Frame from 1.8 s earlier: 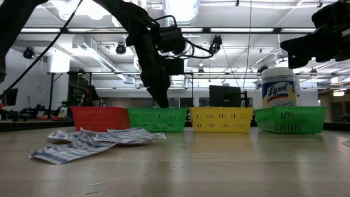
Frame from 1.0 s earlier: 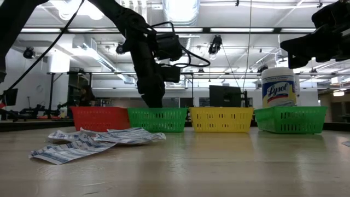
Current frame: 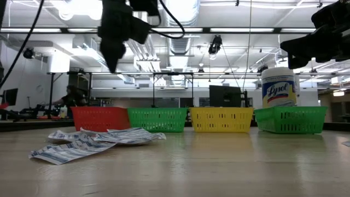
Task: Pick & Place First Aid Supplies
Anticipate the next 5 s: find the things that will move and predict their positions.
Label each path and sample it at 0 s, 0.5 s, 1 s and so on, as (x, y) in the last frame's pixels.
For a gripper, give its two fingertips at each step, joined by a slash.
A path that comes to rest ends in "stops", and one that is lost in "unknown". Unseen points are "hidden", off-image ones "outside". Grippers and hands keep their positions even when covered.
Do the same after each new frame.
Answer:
robot's left gripper: (114, 71)/(114, 66) (52, 69)/(51, 64) outside outside outside outside outside outside outside (2, 99)/(2, 99) (127, 55)/(127, 55)

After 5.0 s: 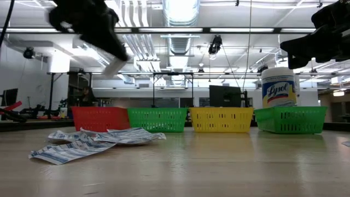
white gauze roll: (115, 67) (141, 54) (154, 68) (160, 100) hidden hidden hidden hidden hidden hidden hidden
robot's left gripper: (127, 55)/(127, 55) (149, 44)/(149, 44) (162, 60)/(162, 60) (169, 94)/(169, 94) (166, 108)/(166, 108) (163, 113)/(163, 113) (163, 113)/(162, 116) (157, 82)/(157, 84) (107, 54)/(110, 51) (60, 60)/(60, 58) (8, 90)/(3, 86)

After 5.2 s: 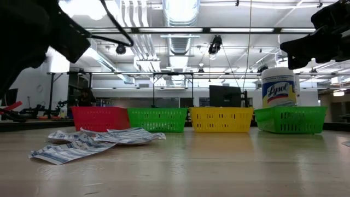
small flat packet: hidden hidden hidden hidden hidden hidden hidden hidden hidden (133, 59) (144, 72)
robot's left gripper: outside outside outside outside outside outside outside outside (39, 107)/(39, 107) (136, 52)/(136, 52) (151, 72)/(151, 72)

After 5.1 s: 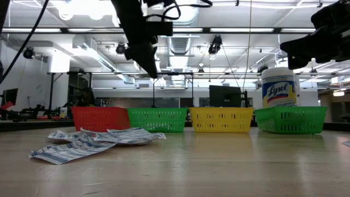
small flat packet: (147, 76) (155, 88) (160, 104) hidden hidden hidden hidden hidden hidden hidden hidden
robot's left gripper: (155, 74)/(155, 74) (162, 82)/(162, 82) (166, 106)/(166, 106) (170, 107)/(170, 107) (167, 109)/(167, 112) (151, 86)/(151, 89) (103, 72)/(105, 71) (41, 80)/(42, 83) outside outside outside

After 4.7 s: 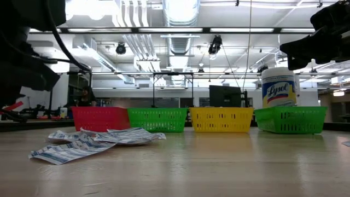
robot's left gripper: outside outside outside outside outside outside outside outside outside (10, 125)/(12, 125) (57, 100)/(59, 99)

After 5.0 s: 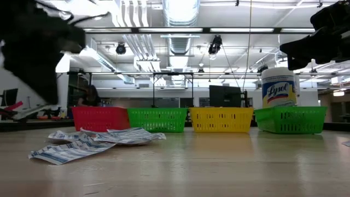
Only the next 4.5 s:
slim white packet: (32, 111) (75, 95) (118, 78) (155, 70) (163, 90) hidden hidden hidden hidden hidden
robot's left gripper: (57, 100)/(59, 99) (123, 50)/(124, 49) (146, 43)/(147, 44) (162, 57)/(162, 58) (172, 90)/(171, 91) (167, 111)/(167, 112) (167, 110)/(167, 111) (146, 92)/(145, 94) (122, 83)/(124, 84) (89, 102)/(90, 107)

